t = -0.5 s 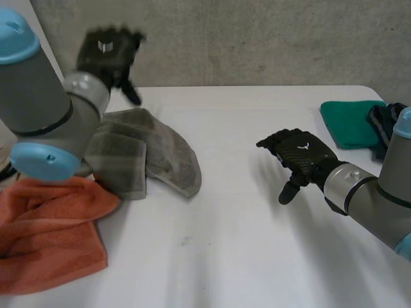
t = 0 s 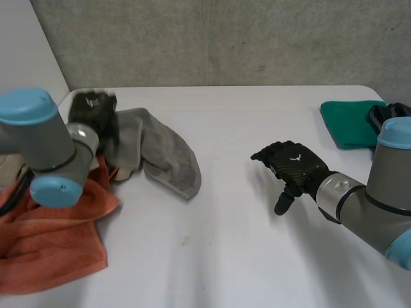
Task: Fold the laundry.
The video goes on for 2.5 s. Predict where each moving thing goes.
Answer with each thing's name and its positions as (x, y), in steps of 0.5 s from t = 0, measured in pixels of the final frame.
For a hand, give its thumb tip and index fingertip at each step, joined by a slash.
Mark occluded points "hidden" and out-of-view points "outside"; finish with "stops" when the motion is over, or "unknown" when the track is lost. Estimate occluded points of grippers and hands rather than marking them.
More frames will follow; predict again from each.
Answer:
gray towel: (149, 151) (180, 87) (198, 167) (184, 179) (194, 162) (238, 106)
left black-gloved robot hand: (116, 142)/(114, 101) outside (182, 158)/(182, 115) (155, 201)/(161, 144) (138, 165)/(138, 140) (127, 72)/(138, 44)
right black-gloved robot hand: (278, 212)/(252, 158) (289, 190)/(270, 134) (275, 193)/(257, 139) (245, 190)/(229, 146) (268, 132)/(261, 116) (328, 58)/(317, 35)

